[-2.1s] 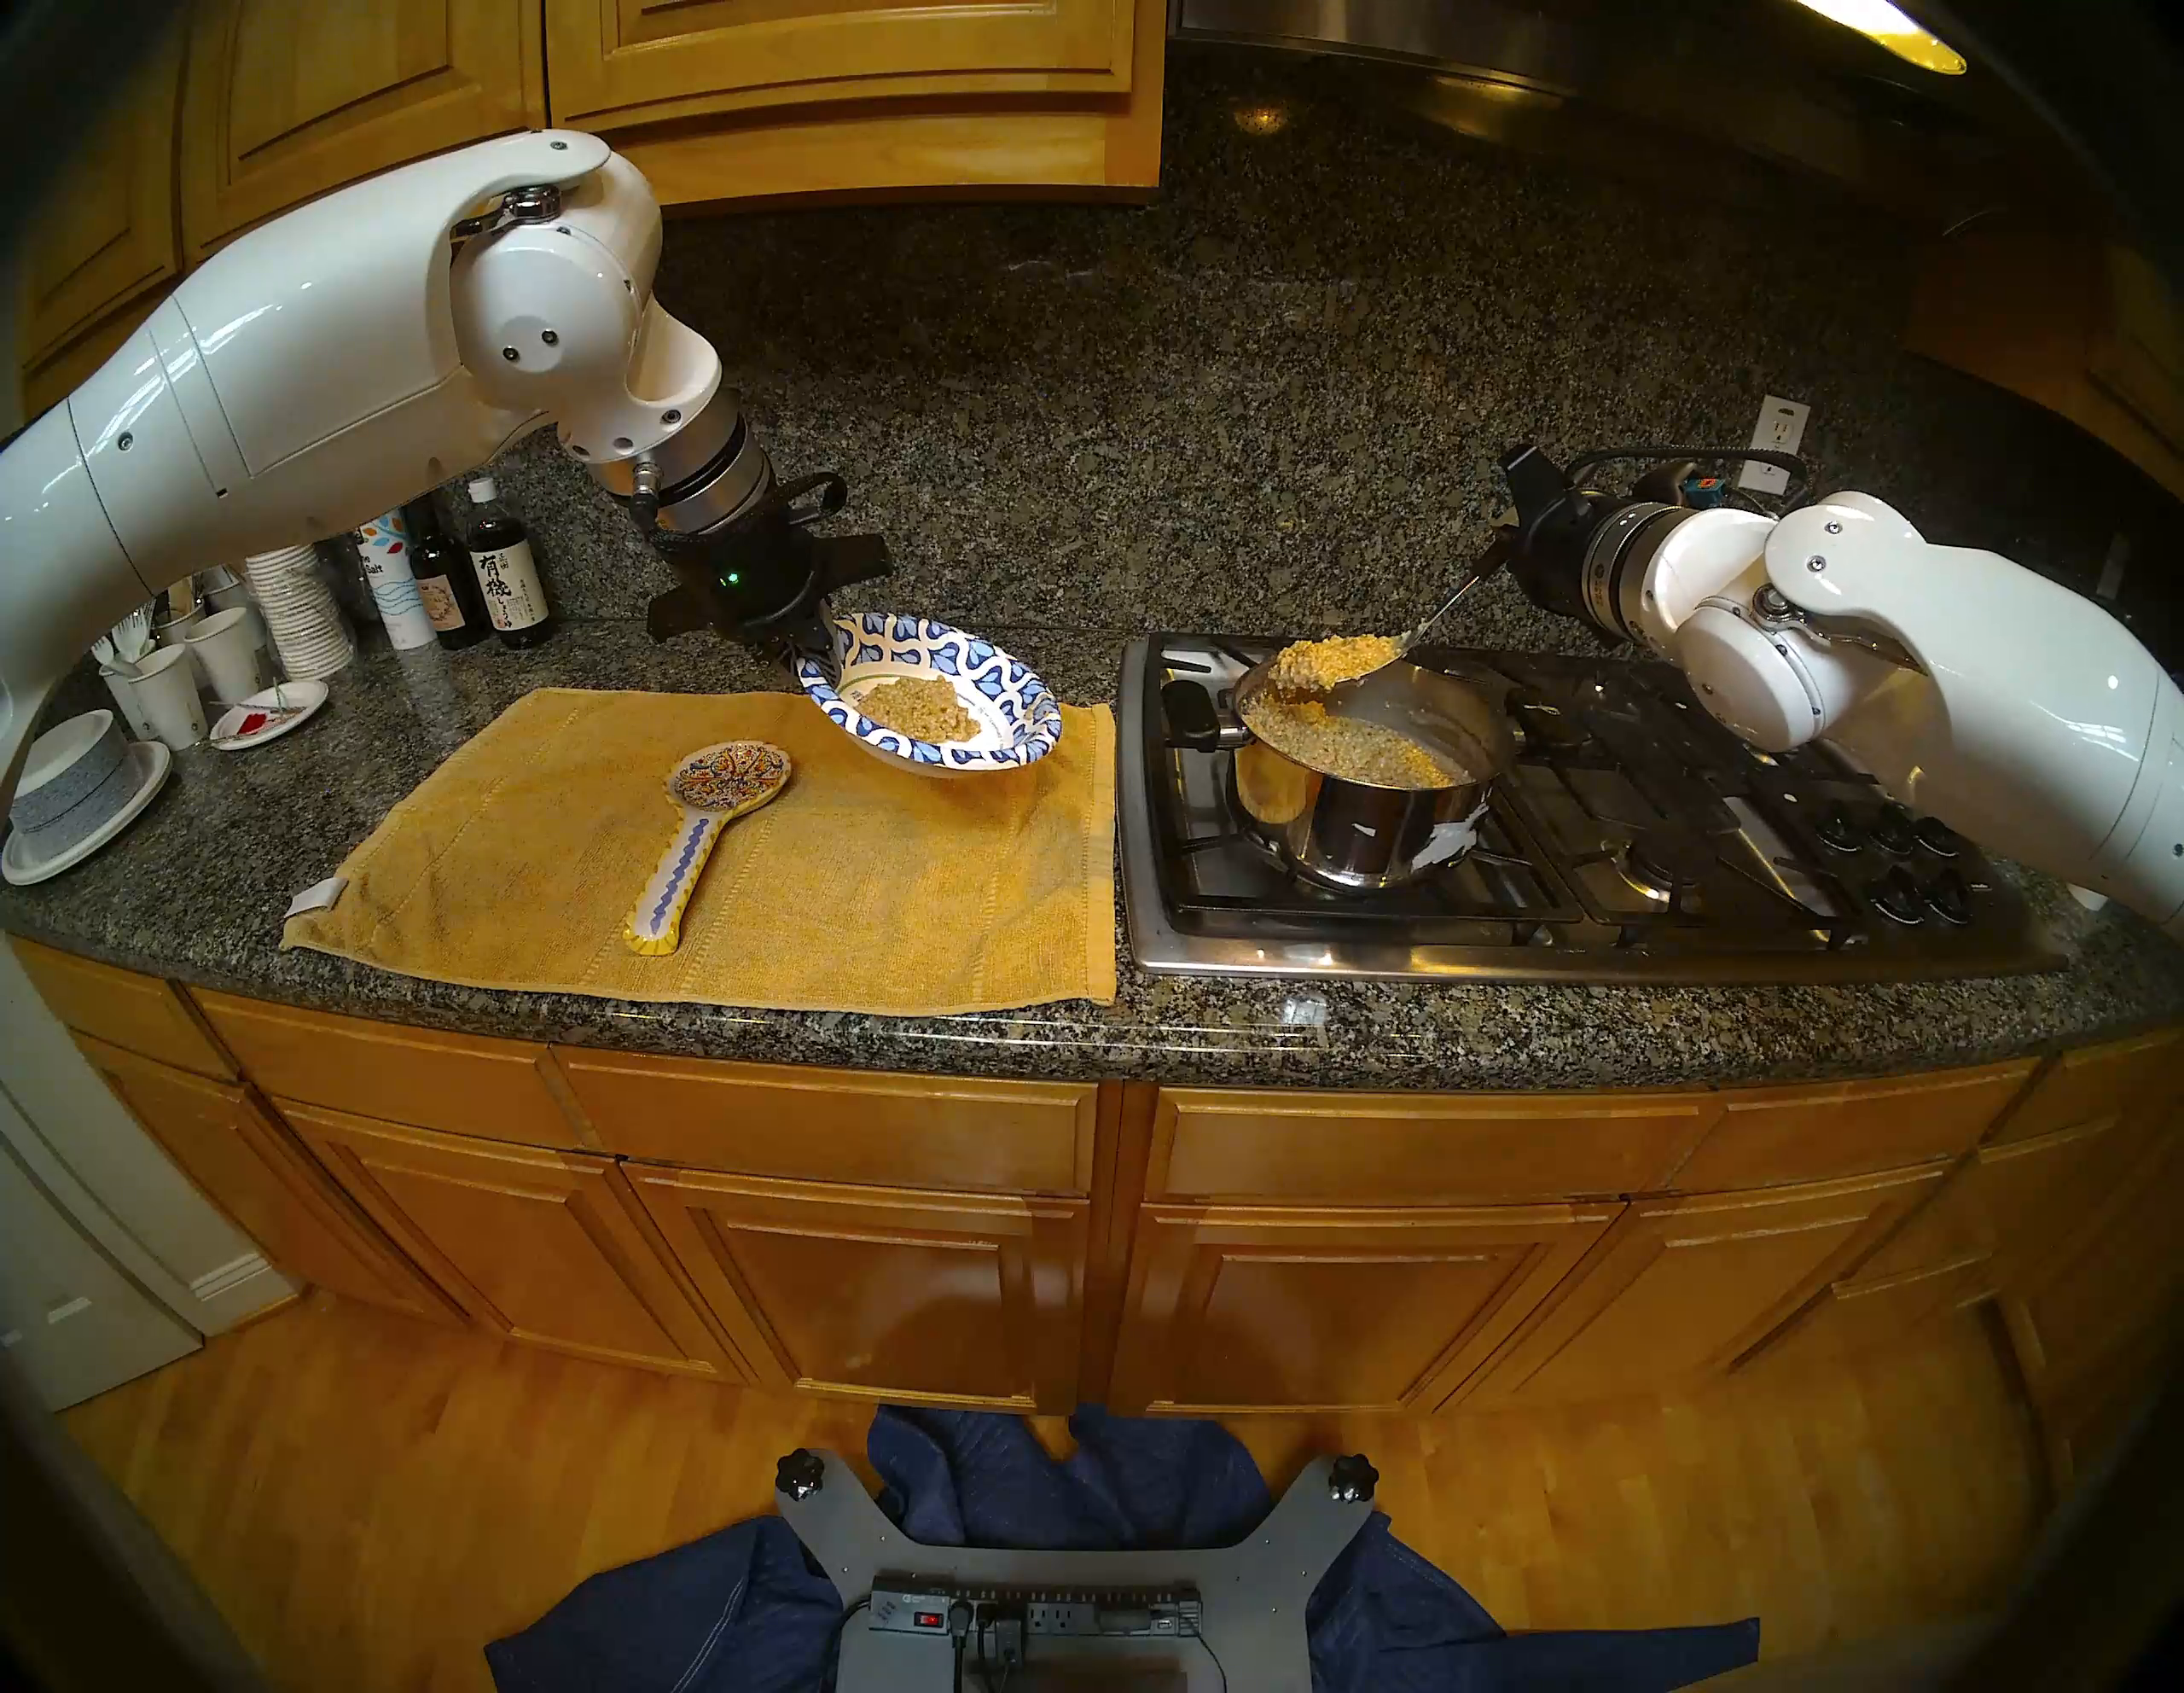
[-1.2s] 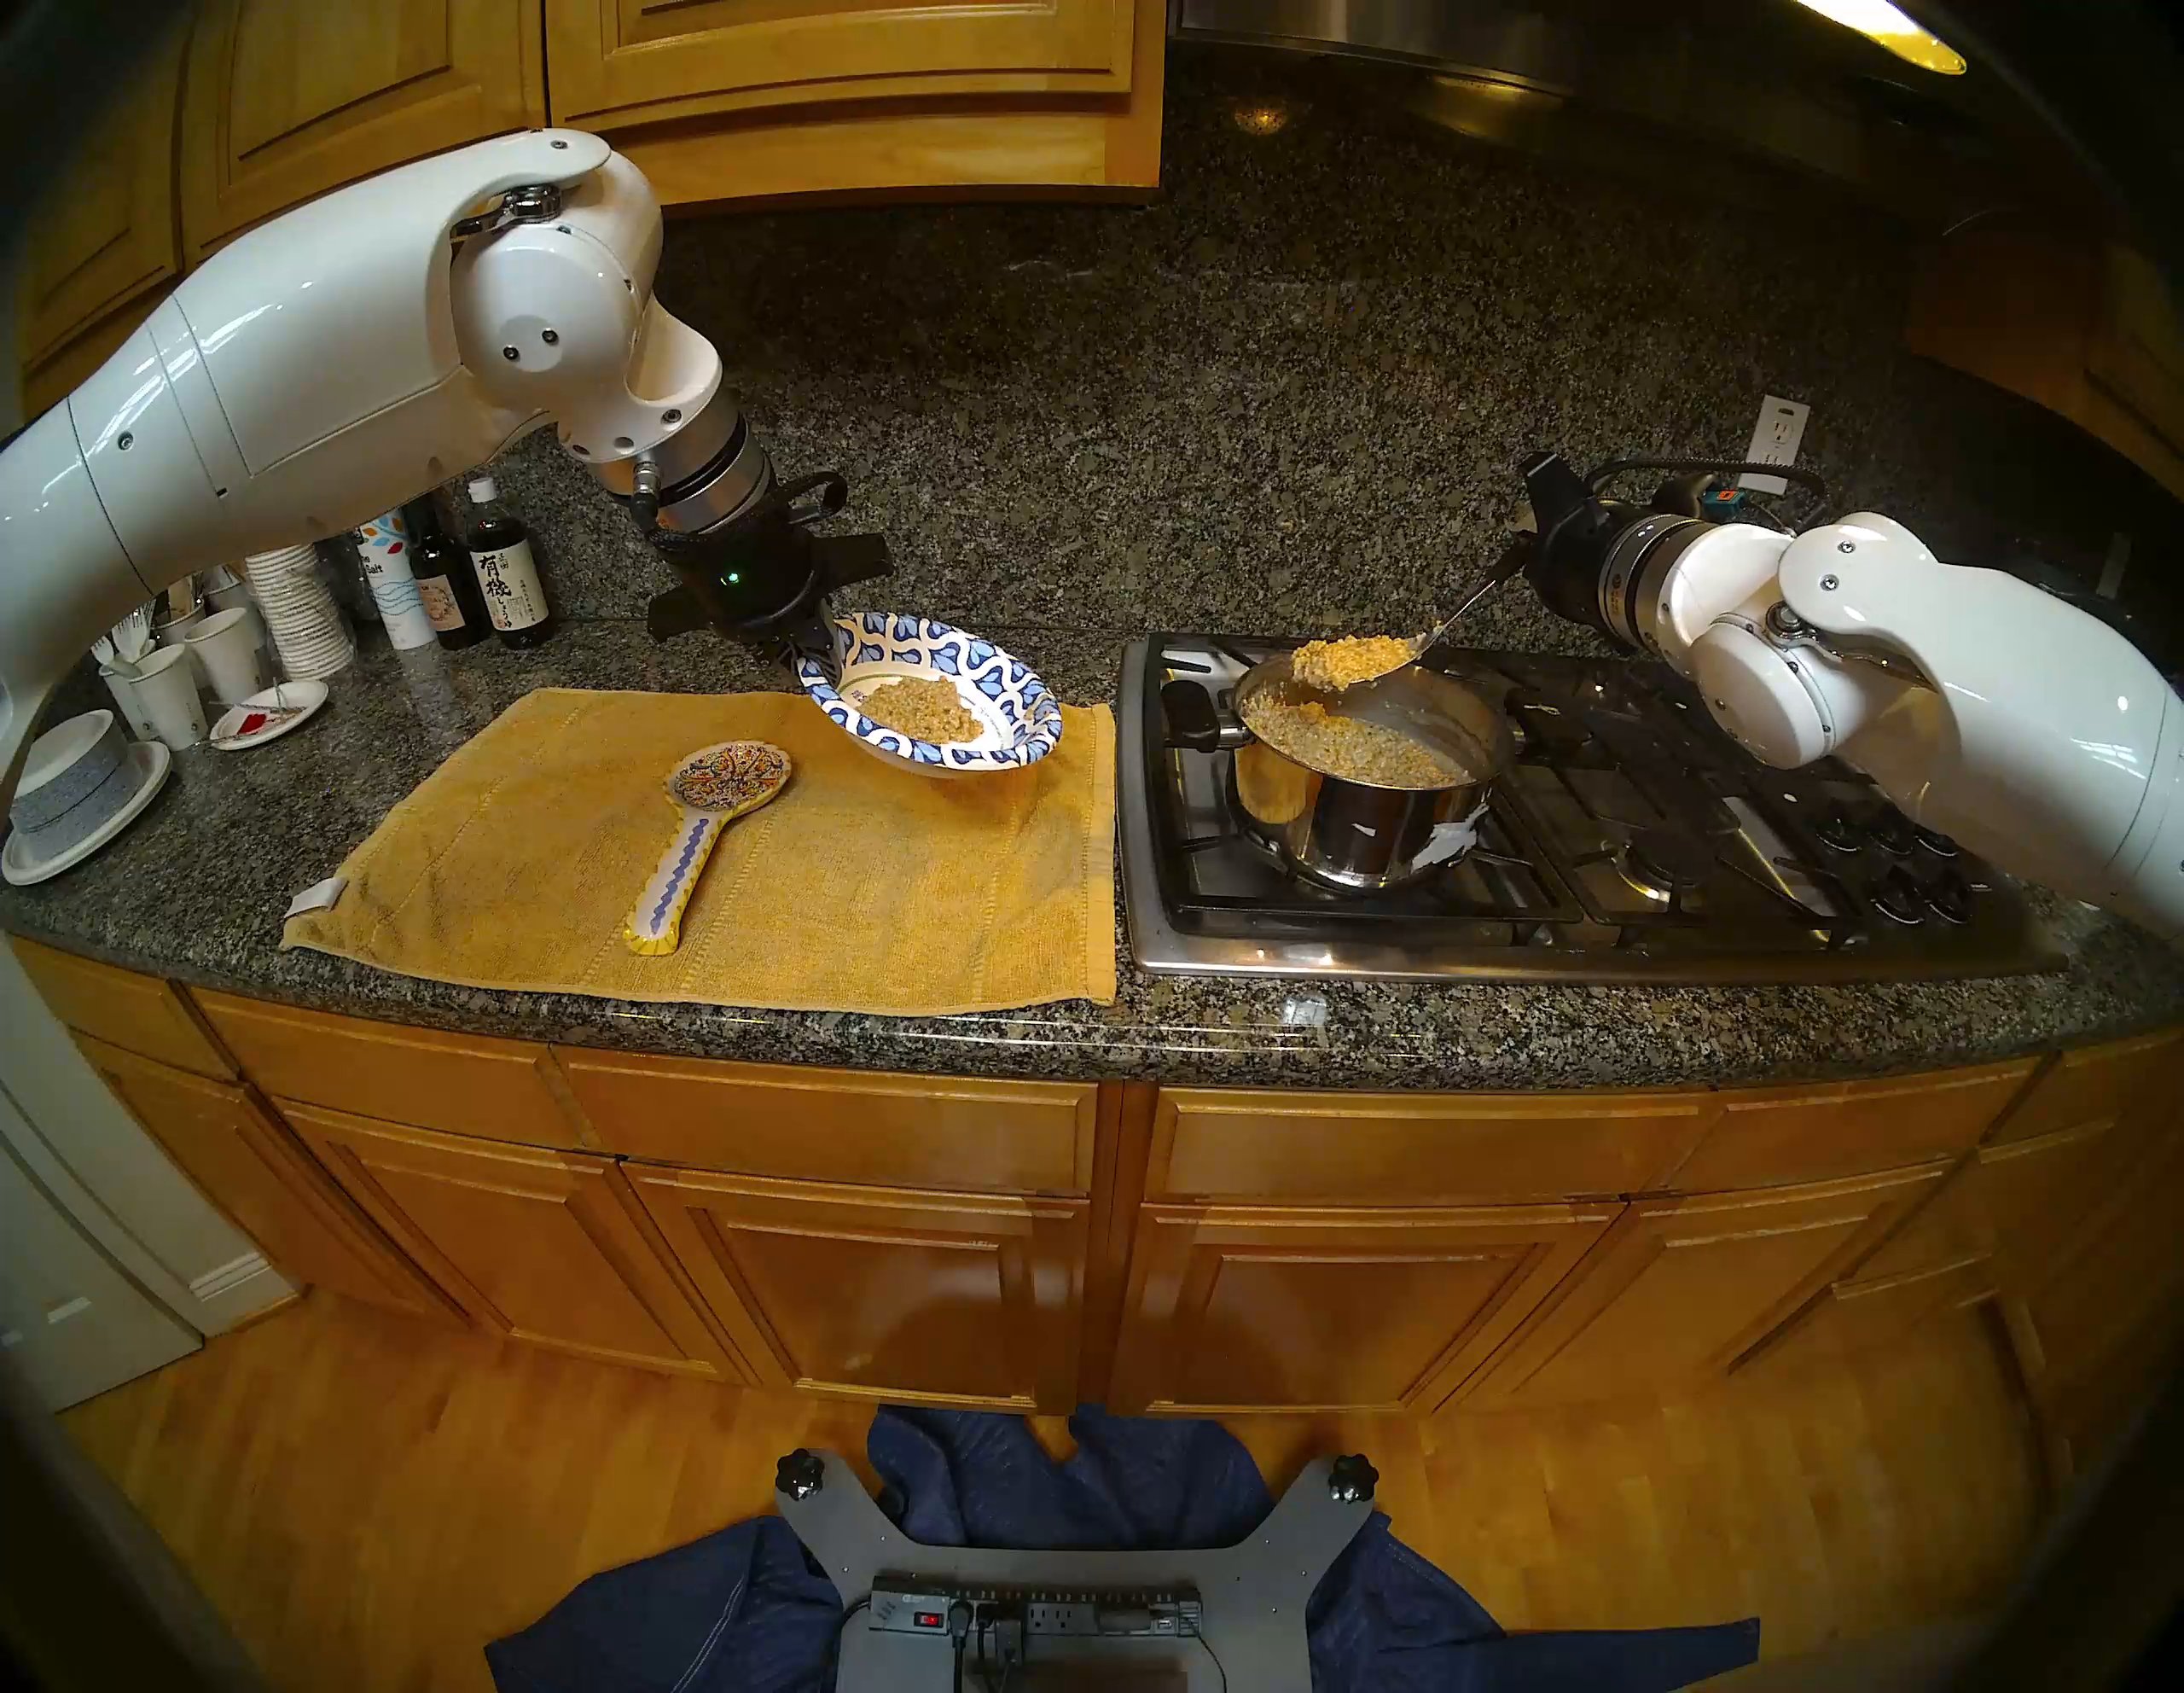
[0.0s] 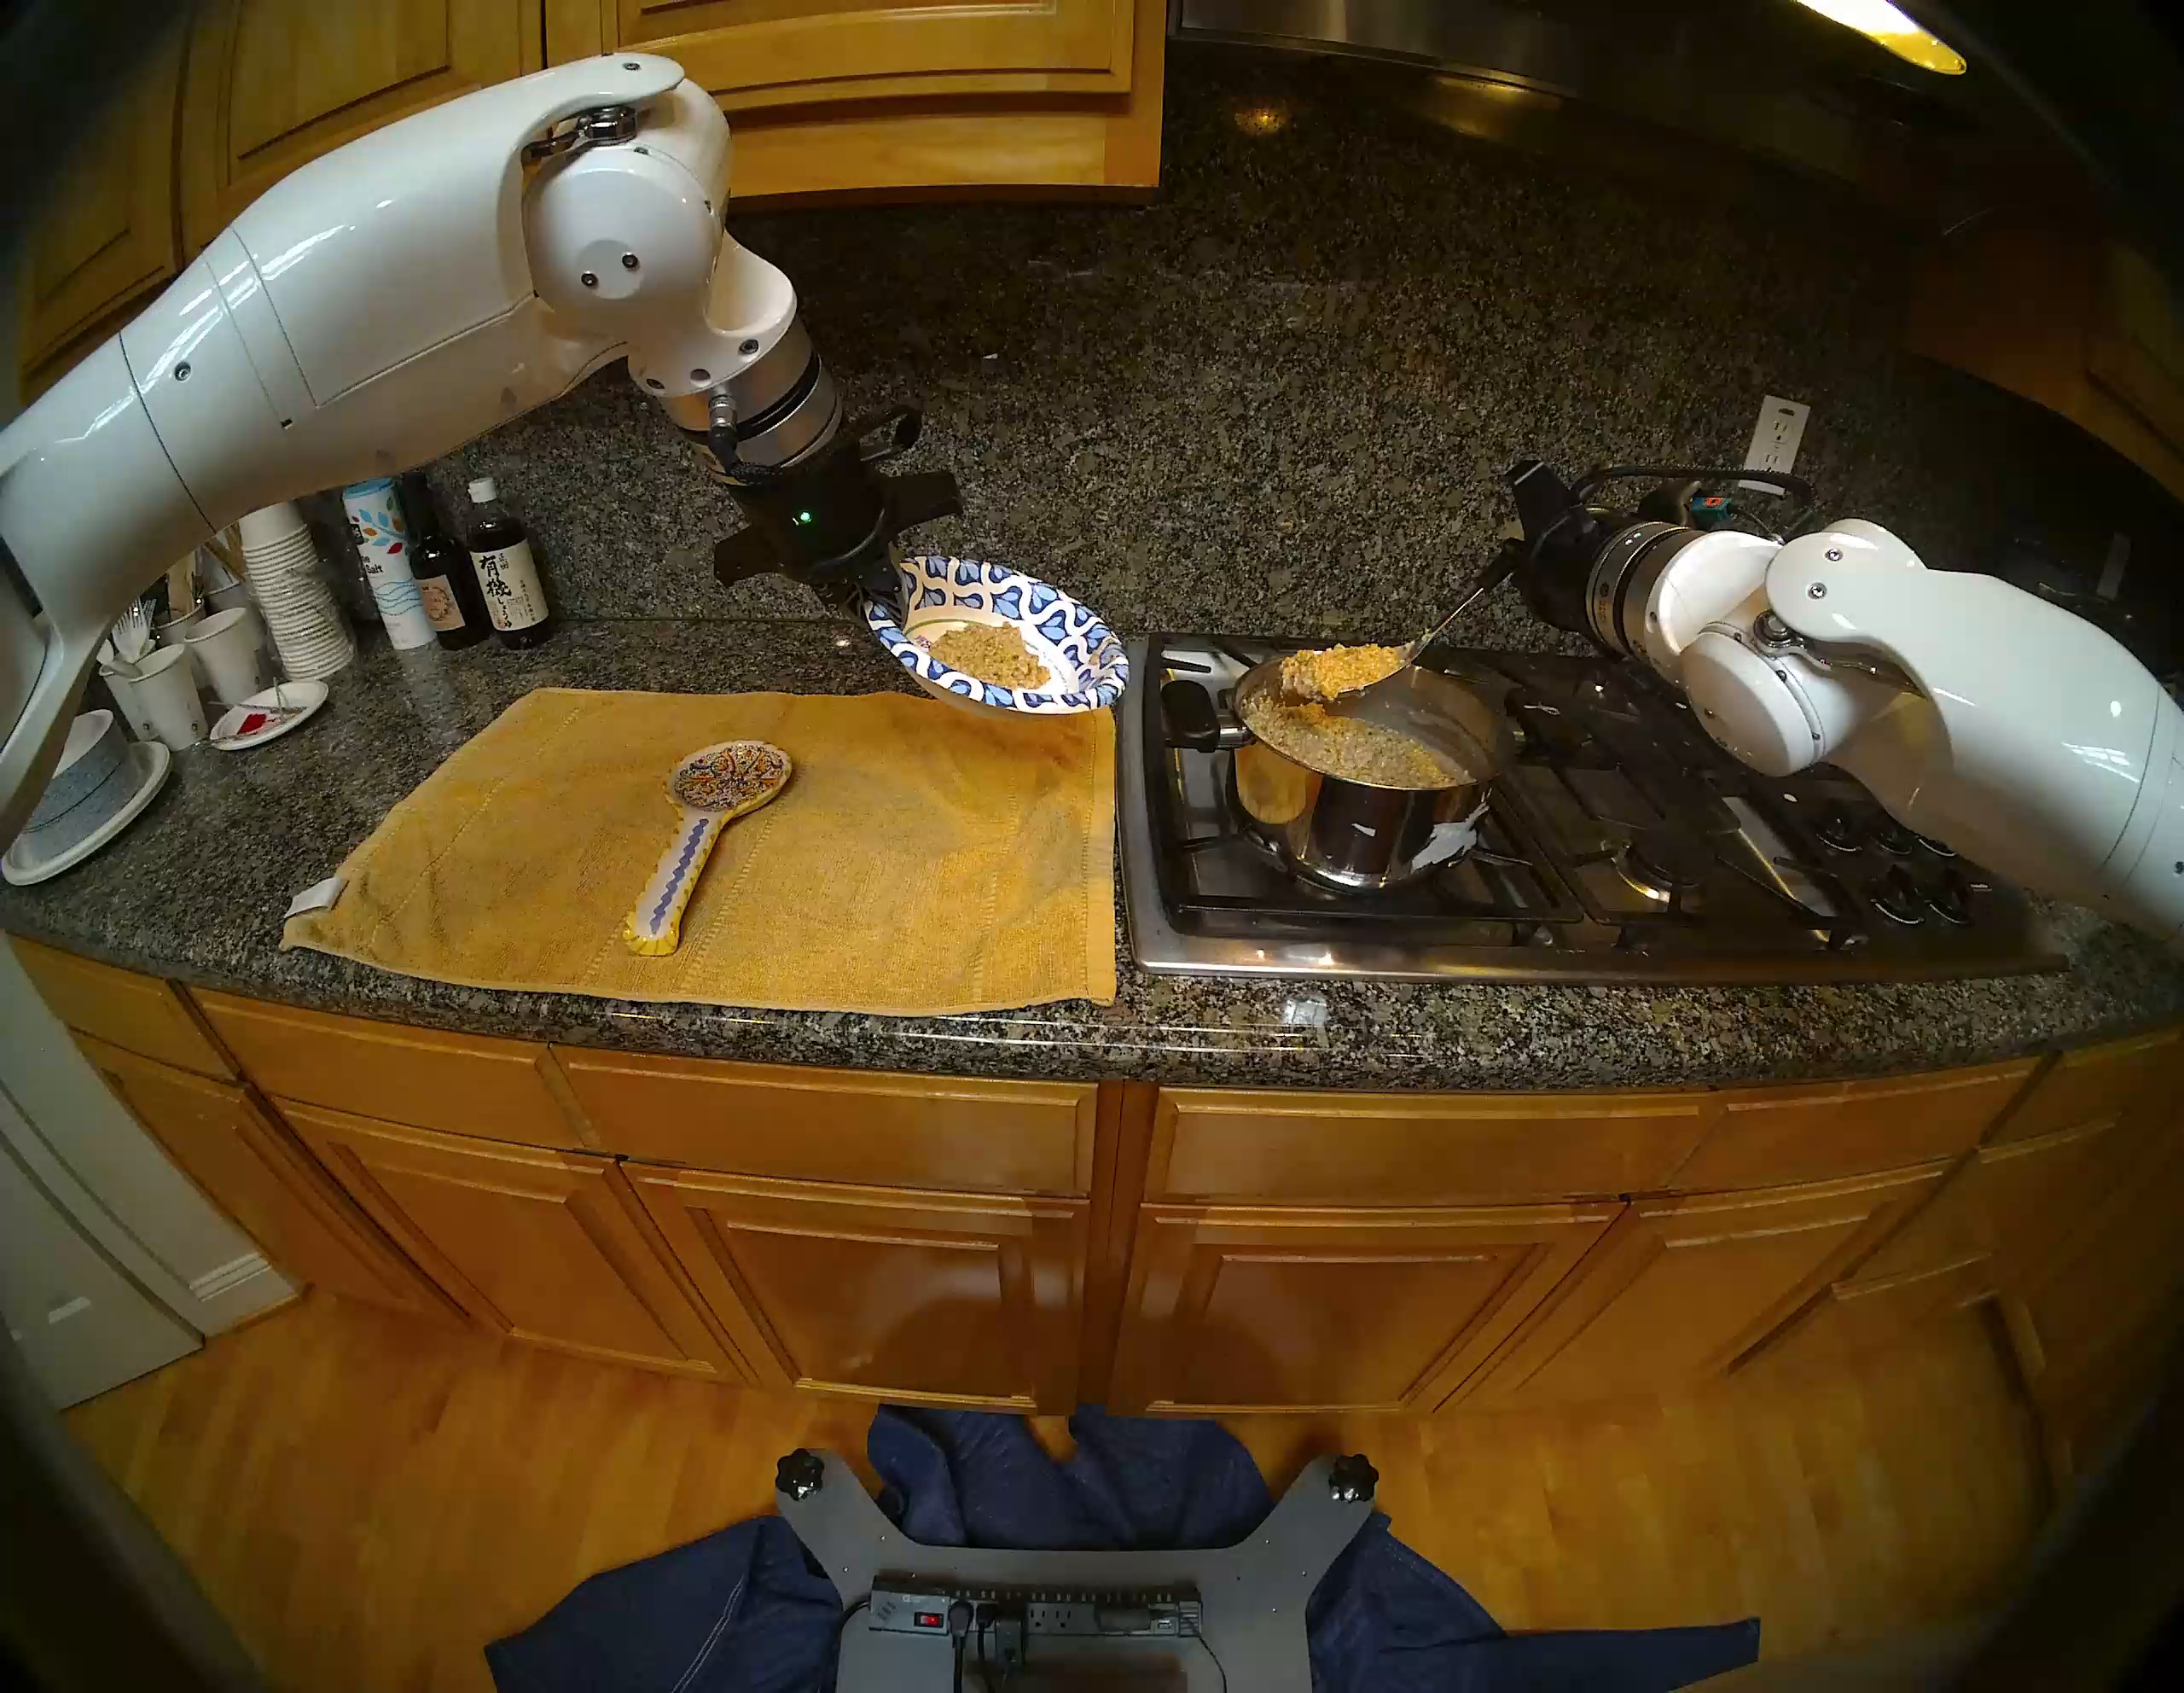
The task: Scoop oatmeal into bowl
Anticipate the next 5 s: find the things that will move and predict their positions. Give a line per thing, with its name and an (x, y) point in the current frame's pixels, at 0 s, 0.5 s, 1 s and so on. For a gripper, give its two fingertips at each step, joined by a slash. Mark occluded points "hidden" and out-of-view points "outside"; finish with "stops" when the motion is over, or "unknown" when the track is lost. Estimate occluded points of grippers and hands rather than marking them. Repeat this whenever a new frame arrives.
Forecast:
blue and white patterned bowl: (996, 635) (1034, 642) (1054, 652) (1074, 662) (1085, 669) stops
metal serving spoon with black handle: (1426, 635) (1420, 635) (1417, 635) (1414, 635) (1409, 628) (1397, 596) (1348, 579) (1275, 569) (1231, 570) (1219, 558) (1194, 503)
robot's left gripper: (876, 586)/(881, 585) (912, 595)/(916, 594) (949, 611)/(953, 610) (963, 625)/(967, 624) (962, 639)/(965, 638) stops
robot's right gripper: (1534, 547)/(1533, 544) (1526, 545)/(1525, 542) (1536, 546)/(1535, 543) (1532, 544)/(1530, 542) (1519, 539)/(1517, 537) (1529, 497)/(1528, 494) (1475, 478)/(1474, 475) (1392, 454)/(1390, 451) (1335, 457)/(1333, 455) (1298, 439)/(1295, 437) (1238, 342)/(1235, 341)

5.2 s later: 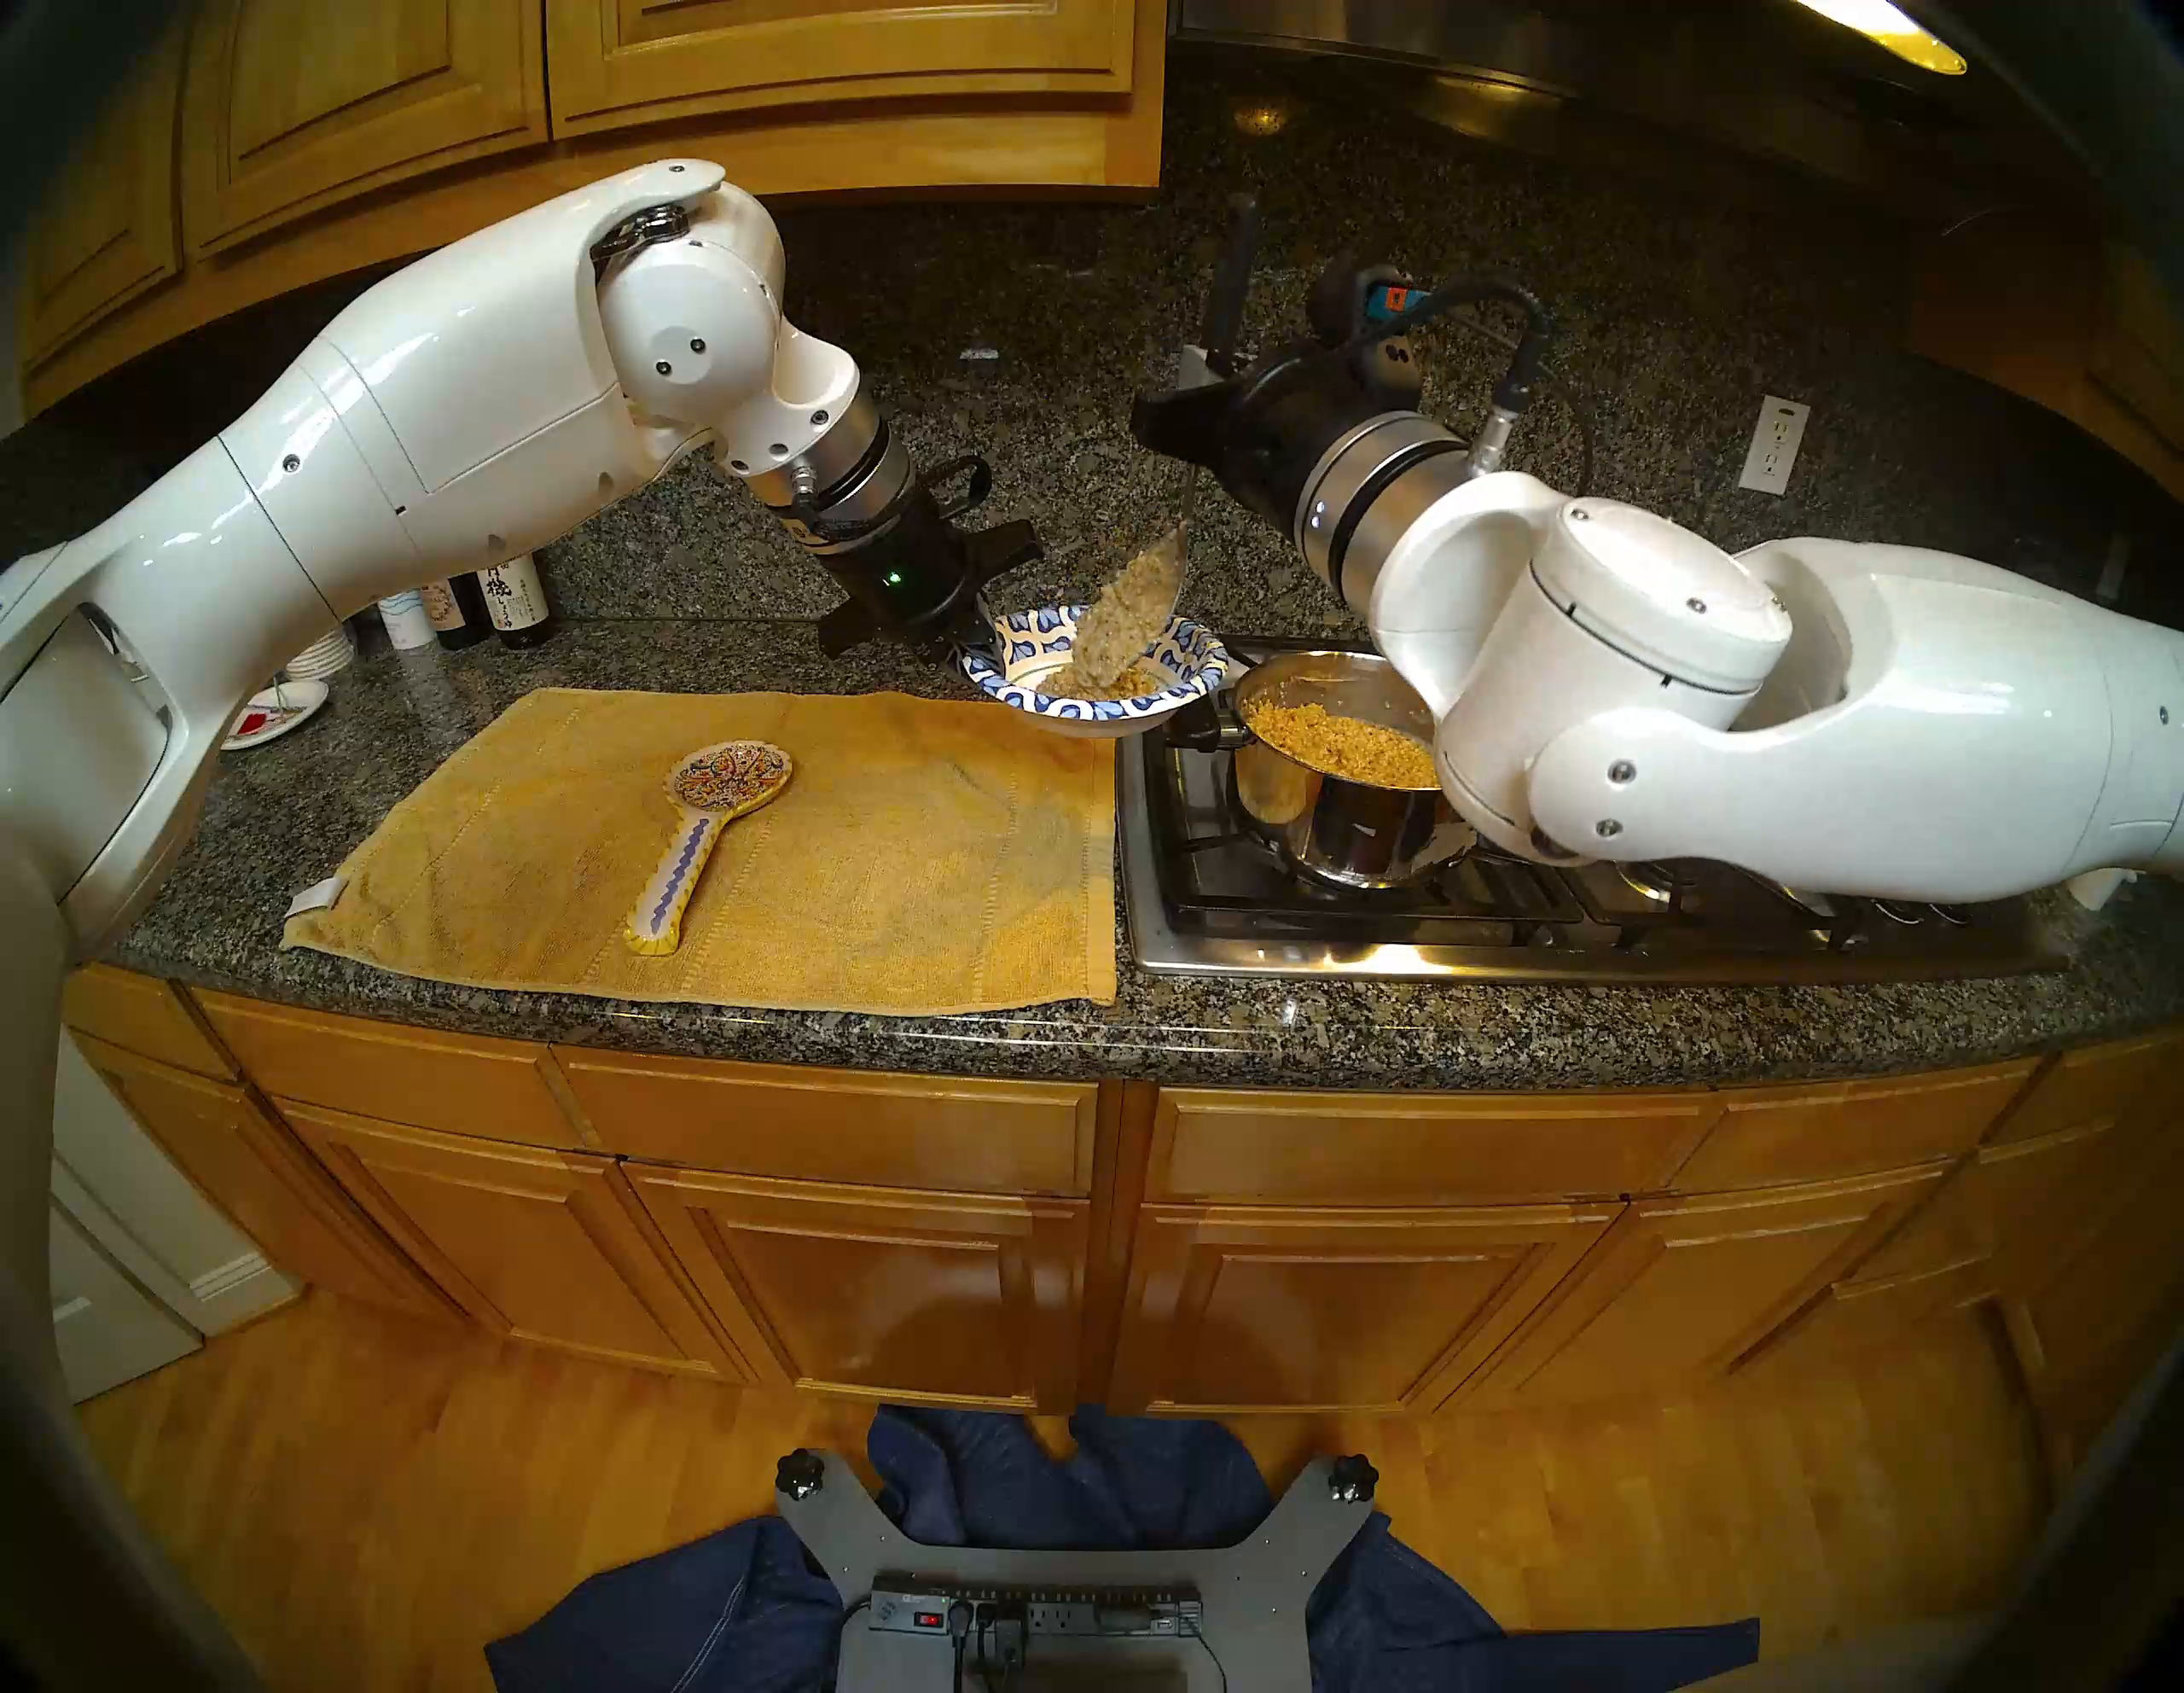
metal serving spoon with black handle: (1184, 481) (1168, 465) (1152, 449) (1136, 433) (1123, 457) (1118, 473) (1113, 488) (1115, 477) (1143, 454) (1147, 427) (1130, 440)
robot's right gripper: (1230, 371)/(1227, 371) (1232, 371)/(1229, 372) (1202, 333)/(1198, 335) (1149, 353)/(1145, 355) (1130, 372)/(1126, 374) (1130, 384)/(1126, 386) (1120, 407)/(1116, 410) (1122, 392)/(1118, 395) (1156, 372)/(1152, 374) stops

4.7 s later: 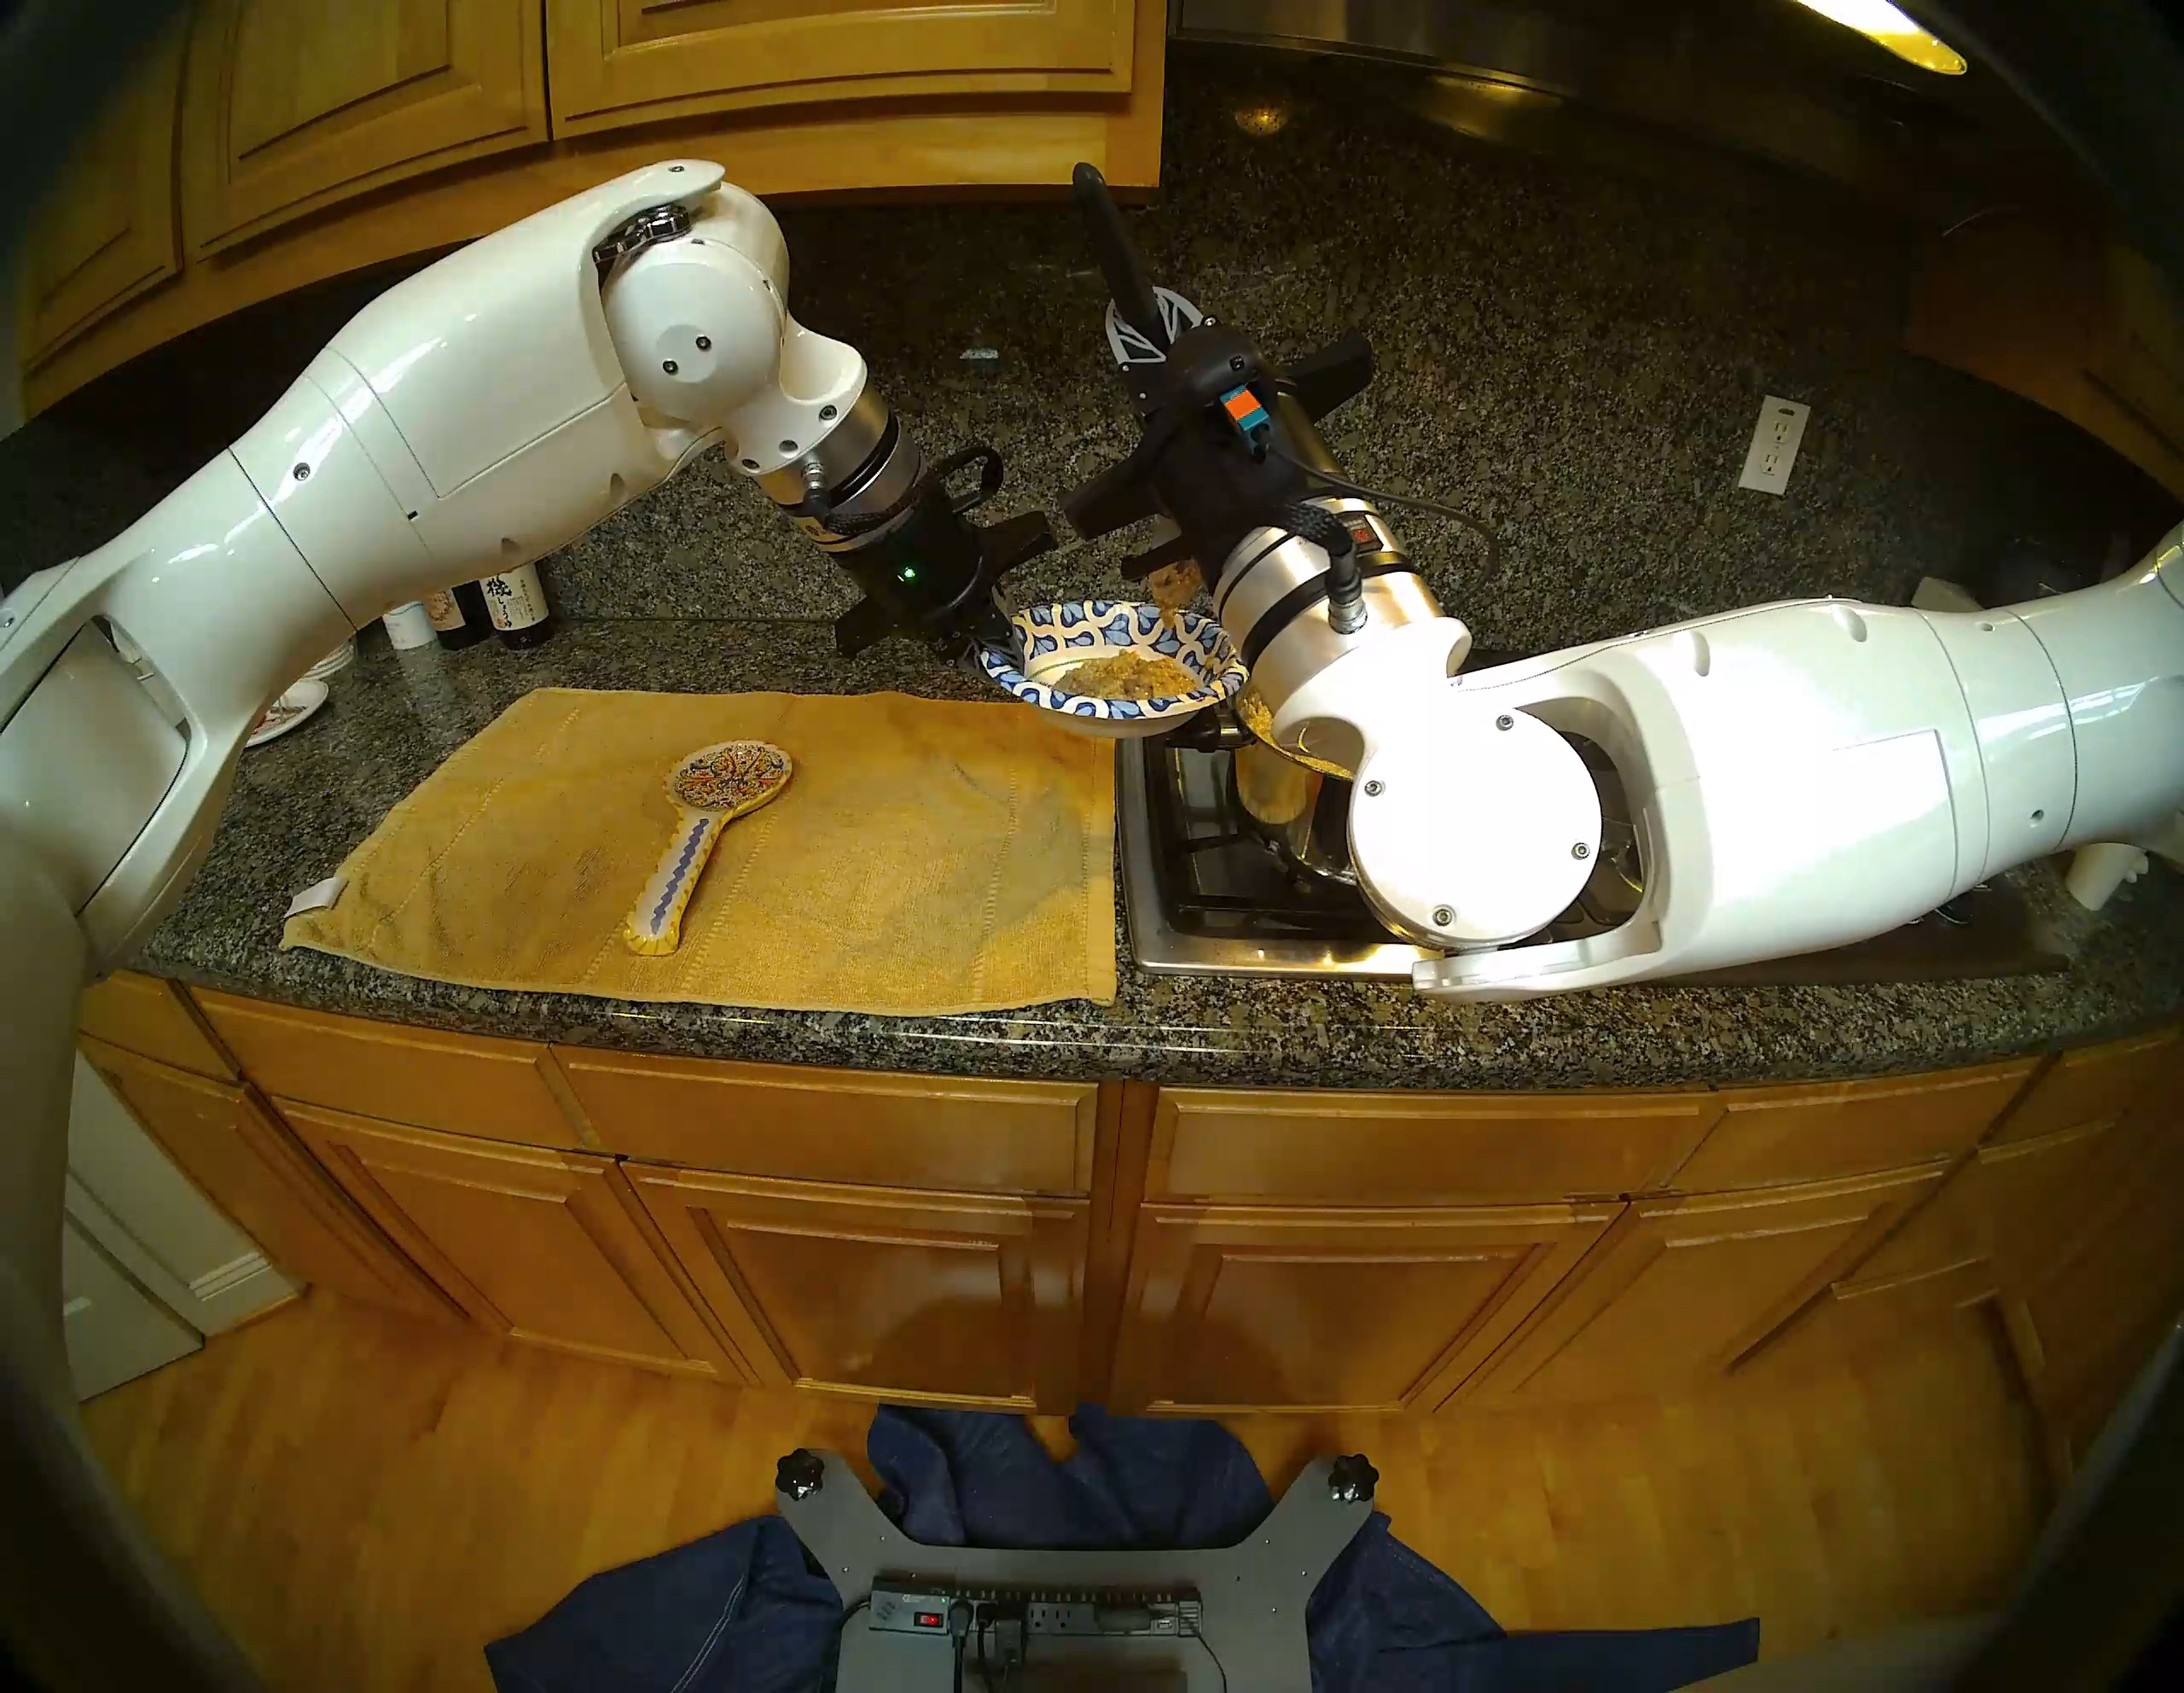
metal serving spoon with black handle: (1150, 413) (1116, 457) (1099, 468) (1121, 425) (1117, 459) (1133, 464) (1201, 444) (1269, 425) (1331, 418) (1369, 461) (1407, 503)
robot's right gripper: (1166, 342)/(1161, 344) (1123, 380)/(1119, 382) (1107, 392)/(1103, 394) (1136, 339)/(1132, 342) (1121, 394)/(1117, 397) (1129, 389)/(1125, 392) (1175, 339)/(1171, 341) (1253, 325)/(1249, 326) (1374, 329)/(1370, 329) (1407, 370)/(1403, 370) (1443, 440)/(1439, 441)

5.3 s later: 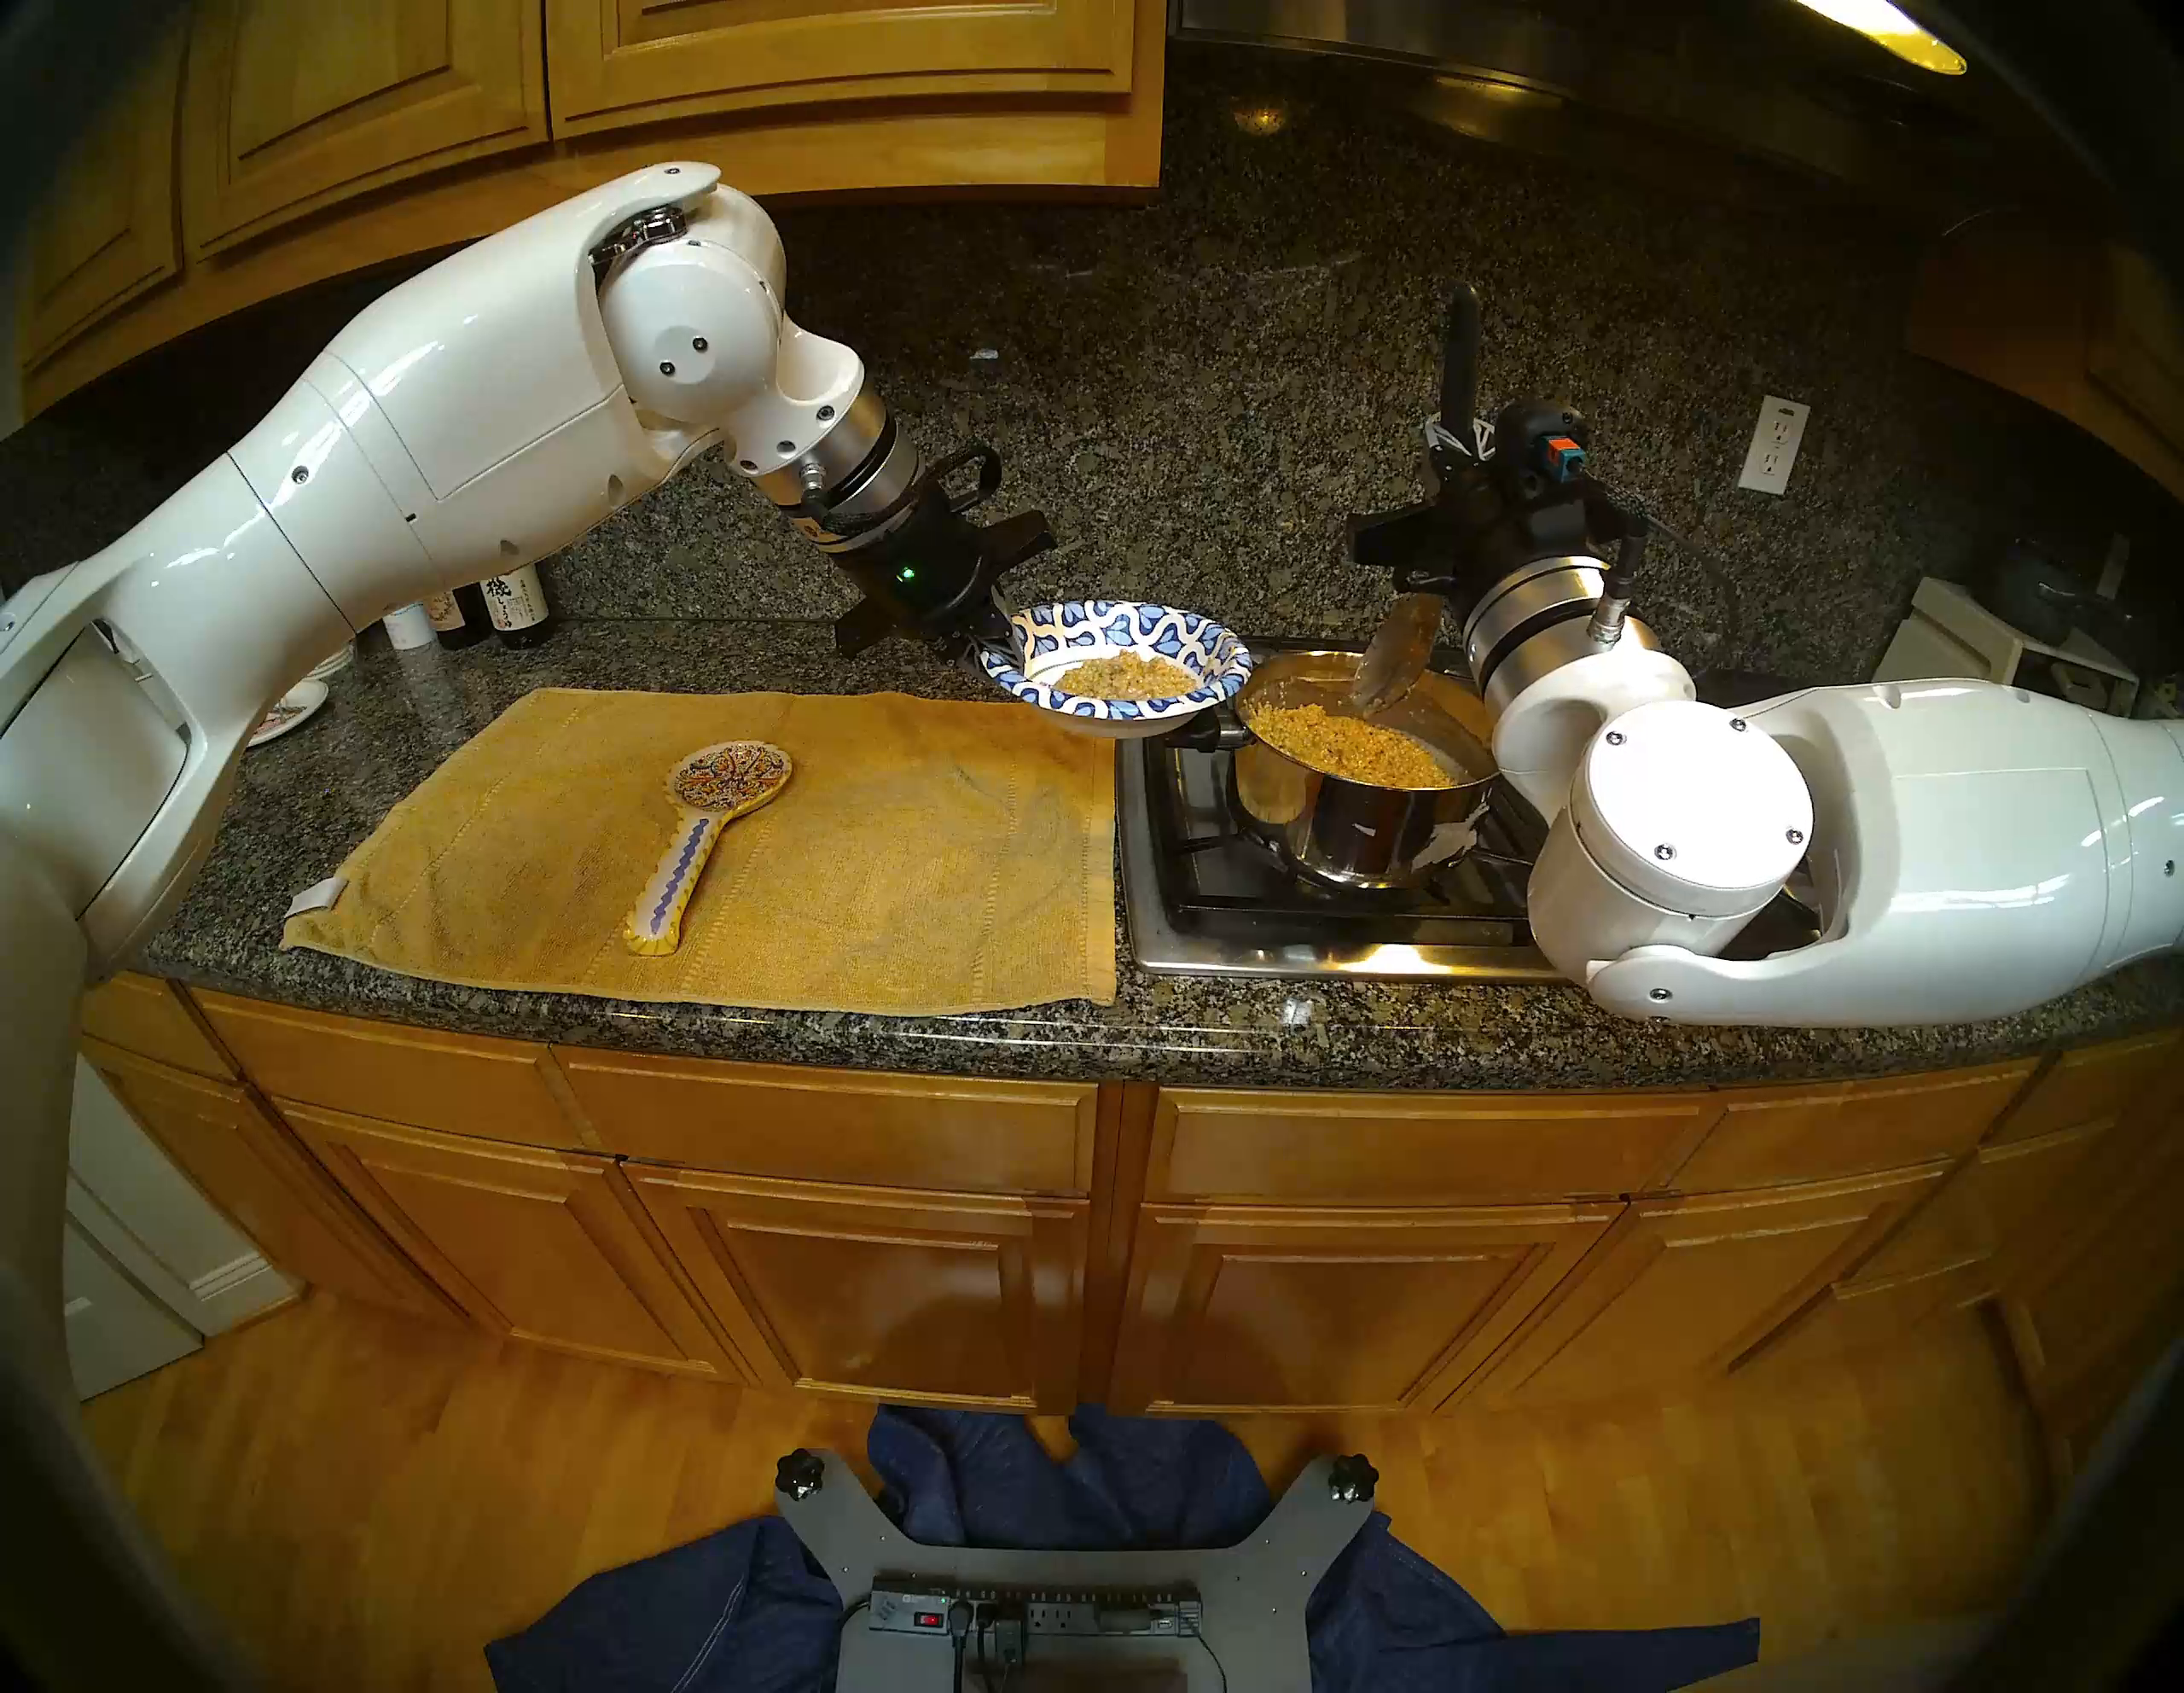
blue and white patterned bowl: (1113, 666) (1113, 666) (1082, 659) (1037, 649) (966, 669) (932, 717) (917, 766) (906, 807) stops
robot's left gripper: (992, 639)/(995, 637) (991, 639)/(995, 637) (957, 622)/(961, 620) (915, 612)/(919, 610) (844, 632)/(848, 630) (817, 681)/(821, 679) (807, 736)/(810, 734) (798, 784)/(801, 782) (809, 804)/(813, 803) (815, 807)/(818, 805) (808, 818)/(830, 805)

